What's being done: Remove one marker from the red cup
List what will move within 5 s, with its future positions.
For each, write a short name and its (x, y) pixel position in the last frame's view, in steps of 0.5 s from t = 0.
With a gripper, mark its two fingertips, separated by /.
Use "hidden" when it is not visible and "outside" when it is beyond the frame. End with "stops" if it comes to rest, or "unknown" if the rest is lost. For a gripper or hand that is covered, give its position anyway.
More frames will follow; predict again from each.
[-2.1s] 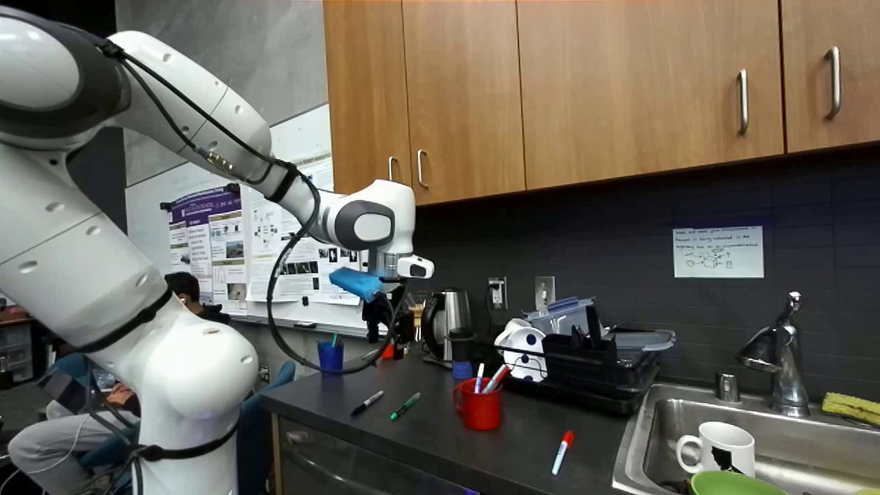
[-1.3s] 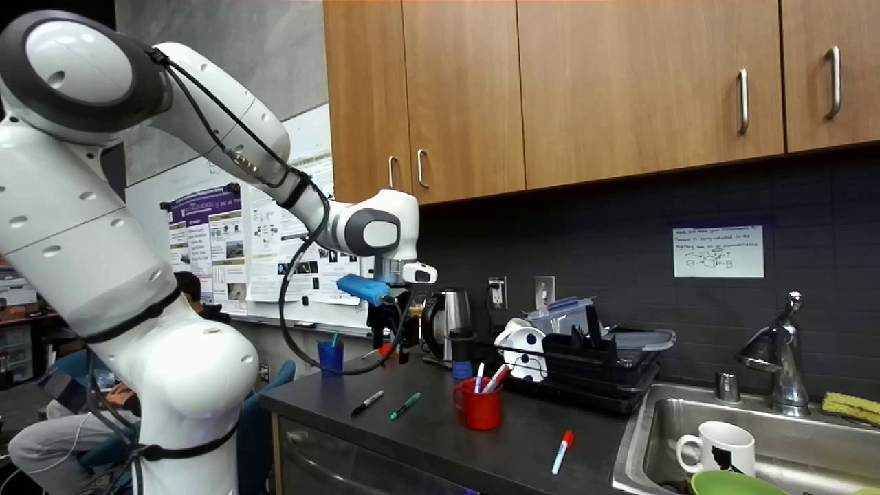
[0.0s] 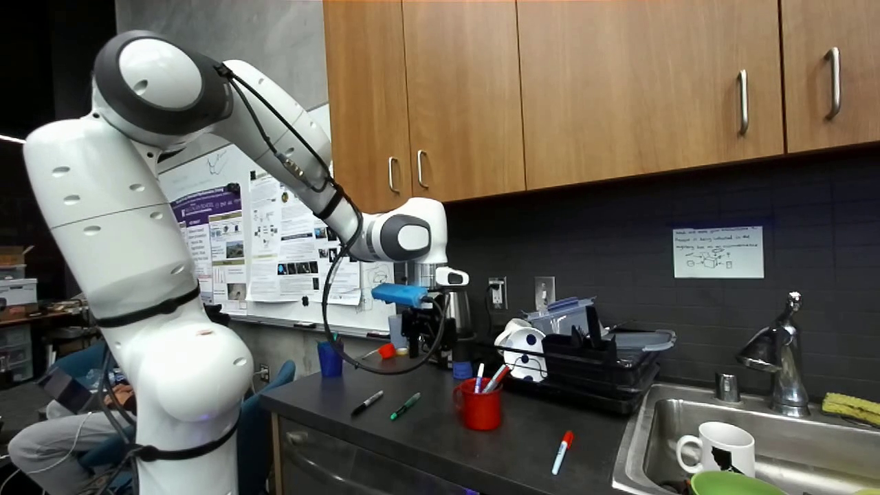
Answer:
gripper: (442, 368)/(415, 359) (457, 371)/(430, 362) (468, 374)/(441, 365) (479, 375)/(452, 367) (483, 379)/(460, 372) (477, 380)/(471, 378) (476, 378)/(475, 378) (476, 372)/(476, 372) (480, 363)/(473, 361) (486, 366)/(463, 360) (486, 372)/(457, 363)

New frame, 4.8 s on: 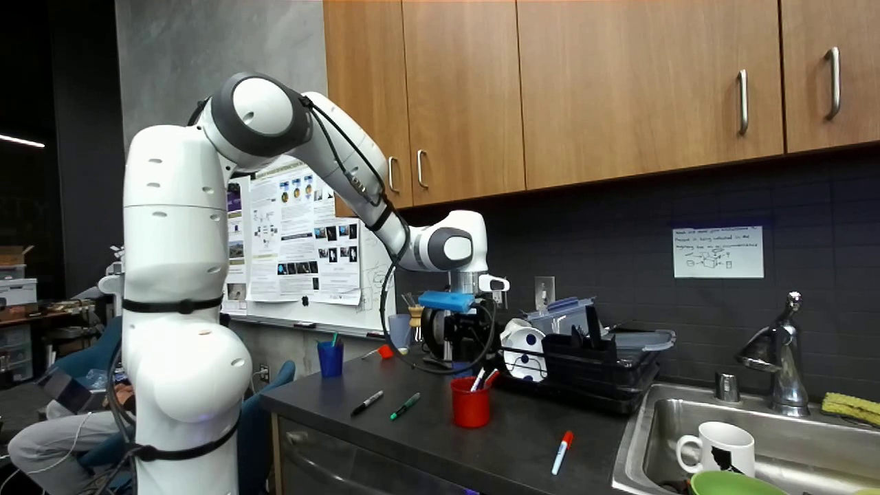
white marker with blue cap: (474, 386) (474, 386) (472, 386) (468, 385) (465, 380) (454, 365) (438, 353) (411, 346) (388, 344) (374, 357) (369, 372)
gripper: (486, 369)/(458, 361) (485, 374)/(457, 366) (478, 379)/(462, 373) (472, 377)/(468, 376) (473, 373)/(469, 372) (468, 351)/(464, 350) (446, 327)/(443, 326) (418, 318)/(414, 317) (399, 323)/(396, 322) (385, 337)/(381, 336) (381, 352)/(377, 351)

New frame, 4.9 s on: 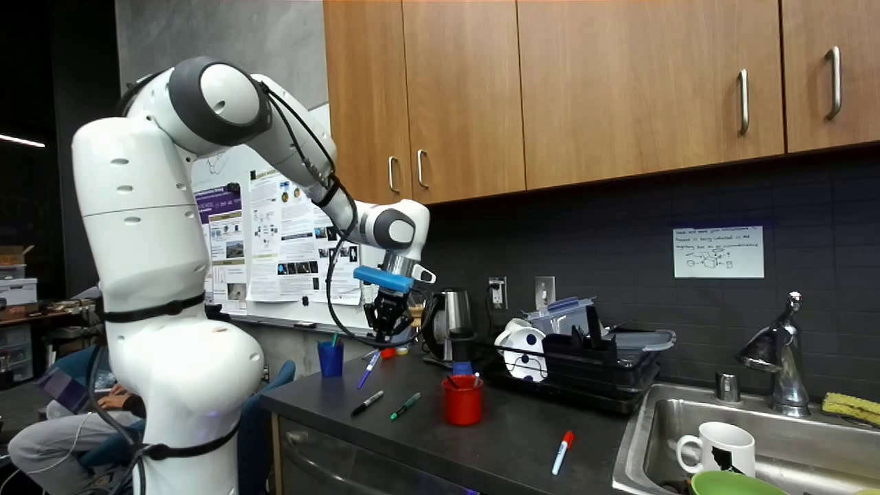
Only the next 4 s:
white marker with blue cap: (369, 370) (370, 386) (370, 400) (378, 403) (387, 405) (394, 406) stops
gripper: (381, 350)/(377, 349) (381, 368)/(378, 366) (383, 381)/(379, 379) (385, 383)/(381, 382) (400, 380)/(380, 374) (416, 371)/(387, 361) (423, 361)/(396, 351) (426, 355)/(399, 349) (425, 348)/(398, 341)

